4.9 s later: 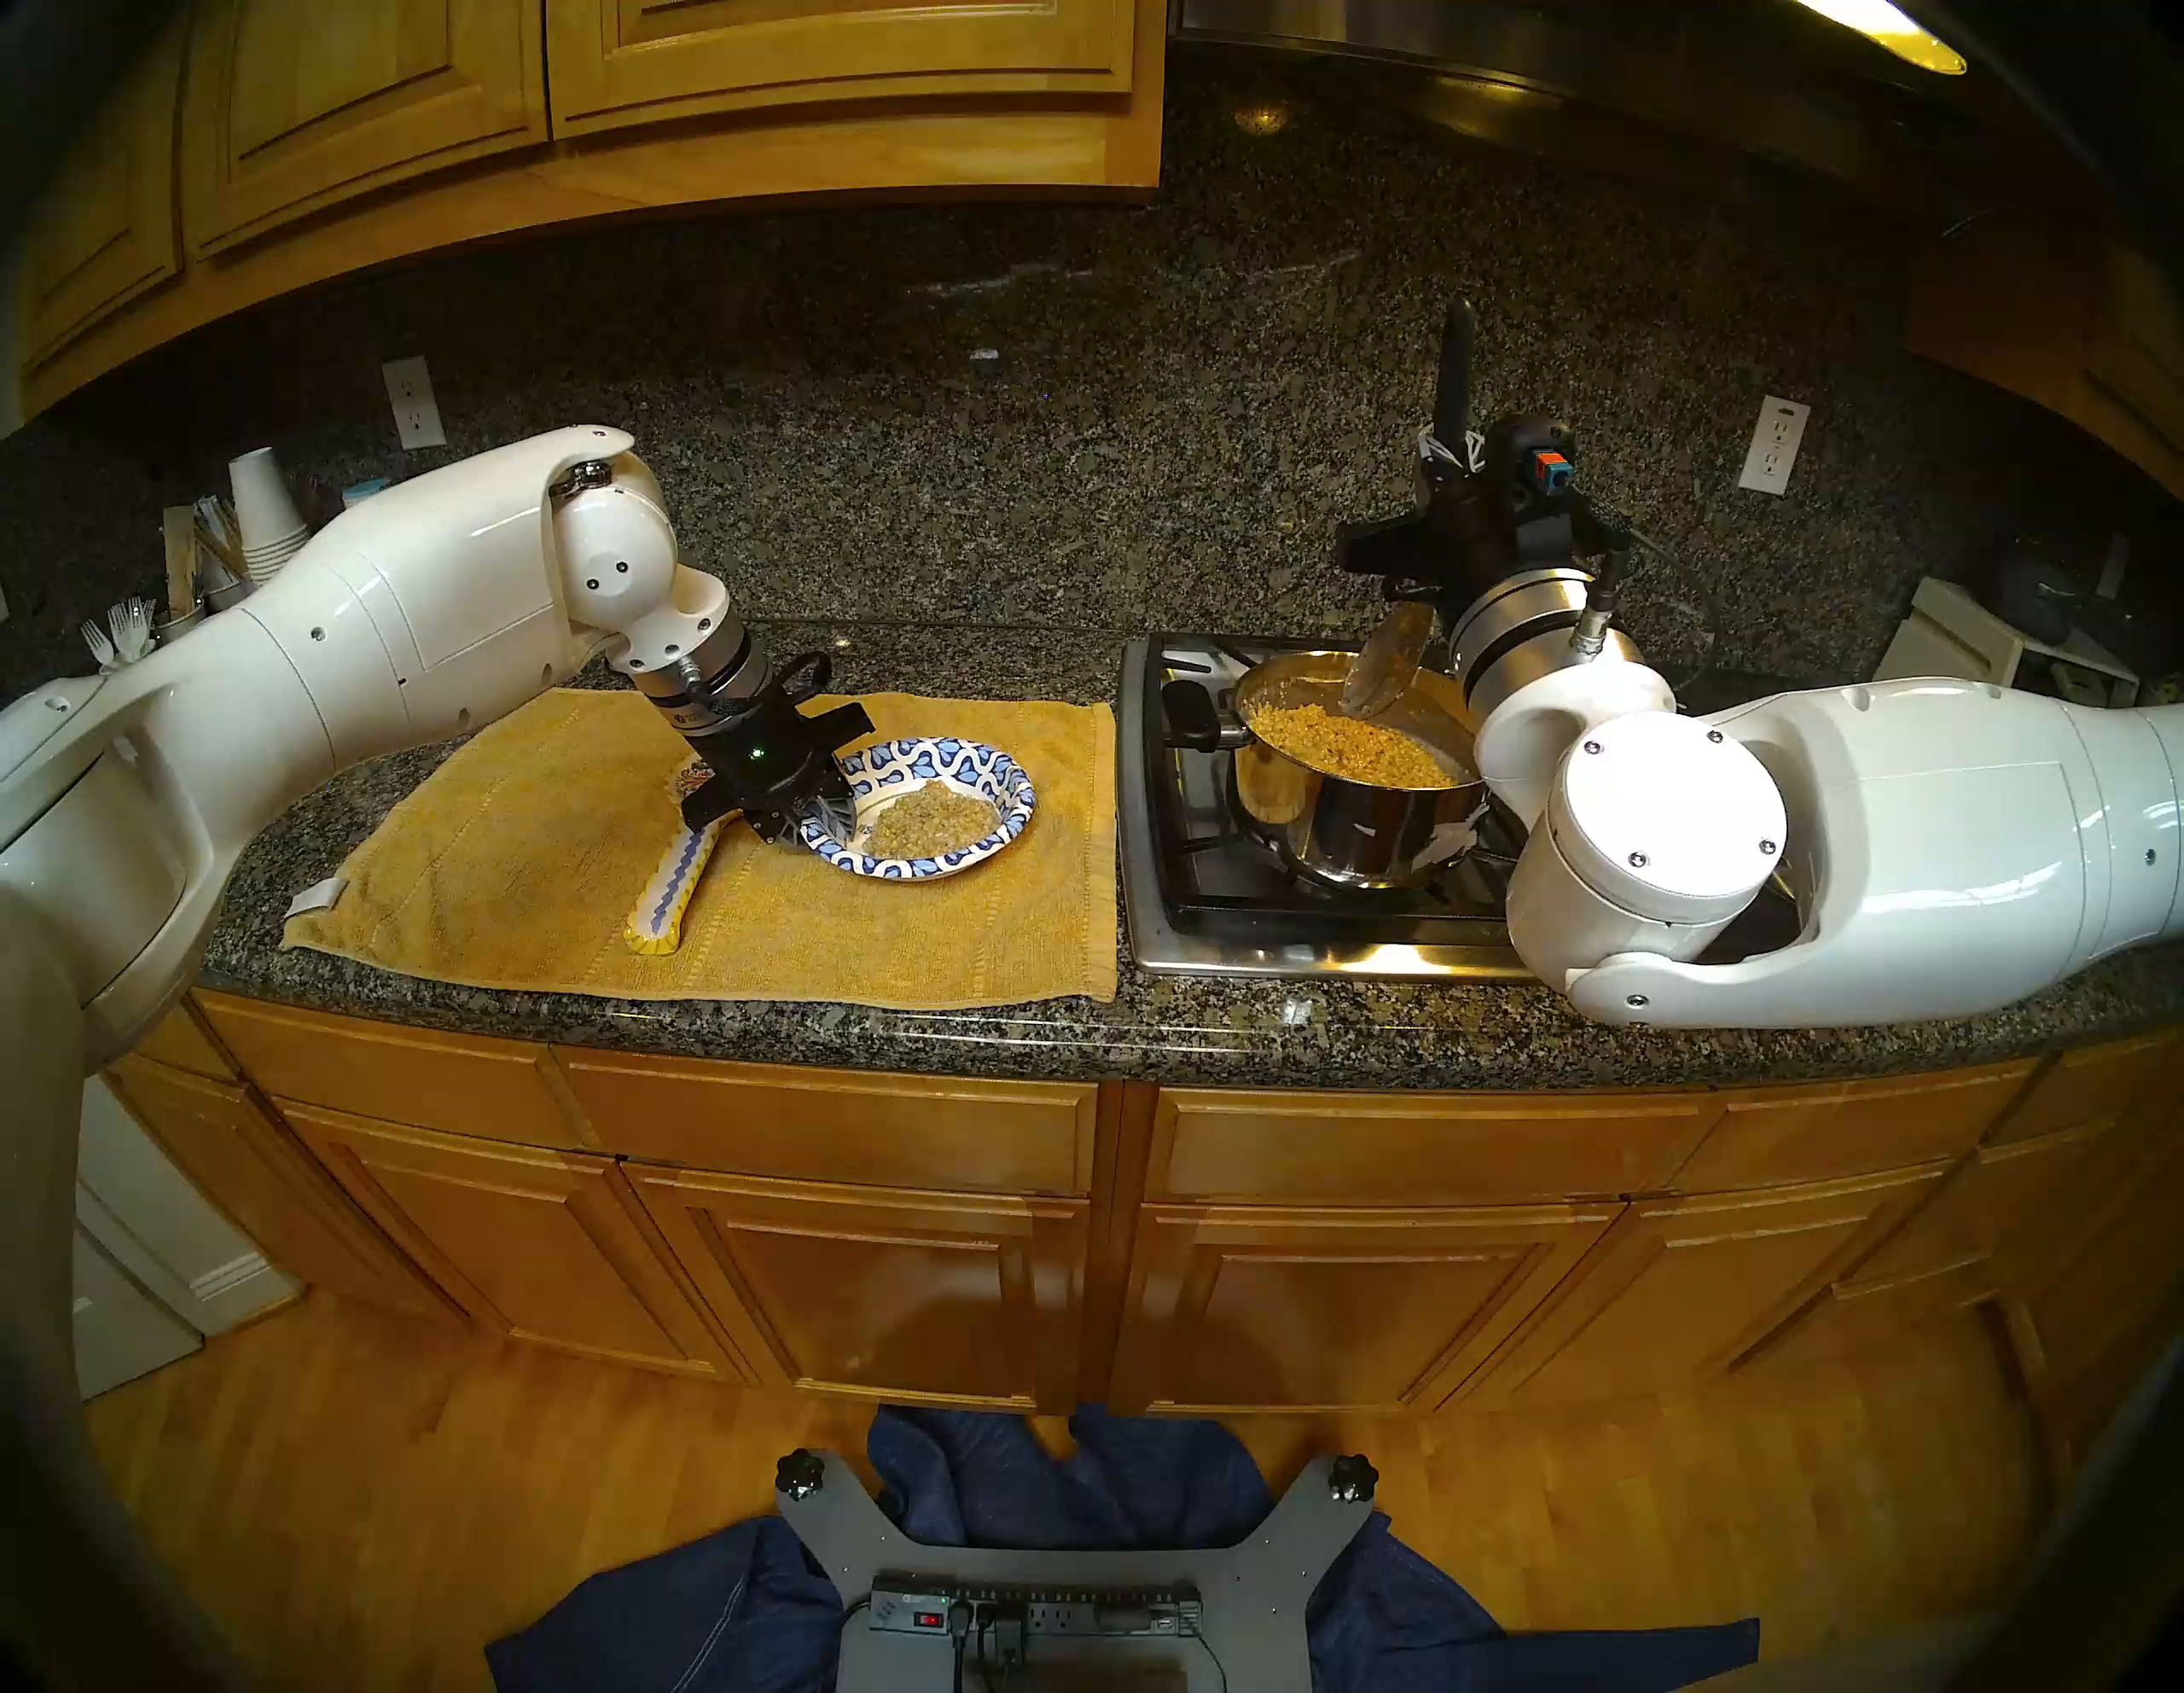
robot's left gripper: (813, 814)/(822, 809) (786, 824)/(870, 776) (781, 802)/(871, 751) (752, 767)/(843, 714) (741, 745)/(834, 691) (758, 704)/(852, 649) (775, 677)/(863, 611) (823, 670)/(900, 589) (847, 680)/(916, 592) (829, 670)/(893, 579) (824, 670)/(887, 579)

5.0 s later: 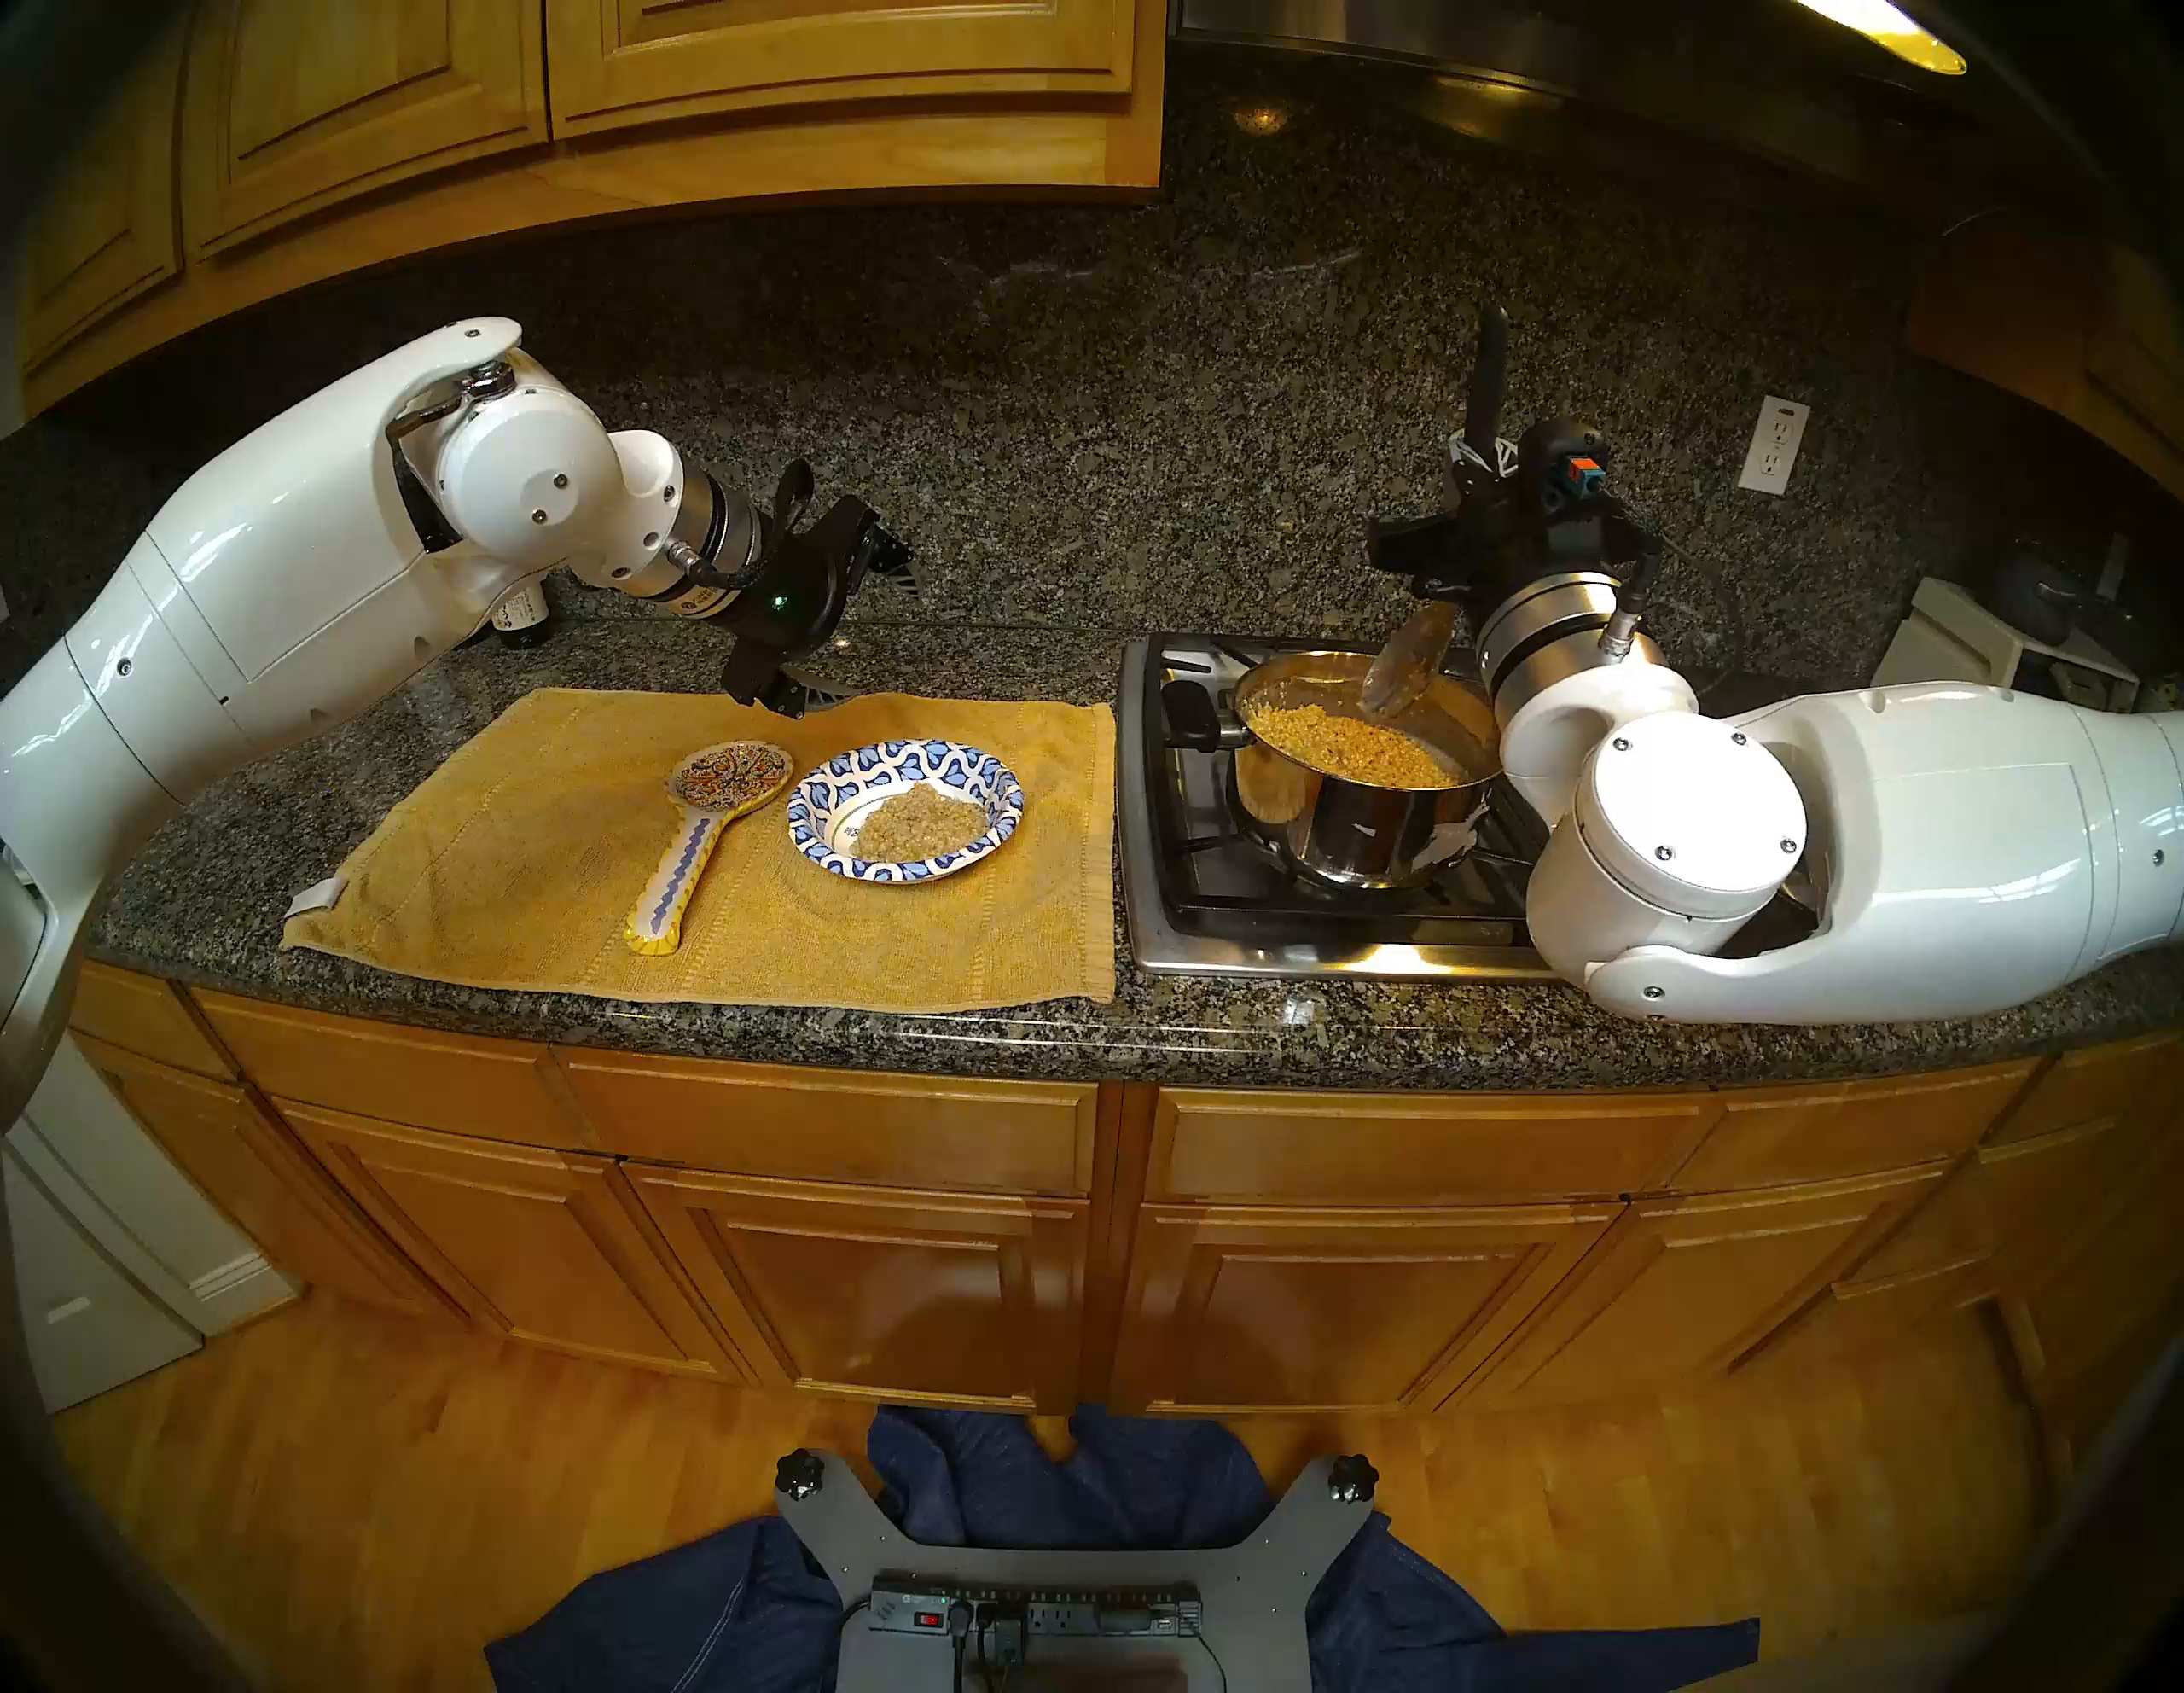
metal serving spoon with black handle: (1450, 536) (1464, 591) (1439, 648) (1426, 665) (1432, 671) (1446, 677) (1459, 683) (1475, 686) (1494, 688) stops
robot's right gripper: (1487, 470)/(1484, 470) (1500, 524)/(1496, 524) (1467, 584)/(1463, 584) (1447, 609)/(1444, 610) (1468, 614)/(1464, 614) (1495, 632)/(1491, 631) (1503, 646)/(1500, 645) (1510, 650)/(1507, 650) (1539, 663)/(1534, 663) (1571, 688)/(1538, 684) (1606, 706)/(1520, 696)

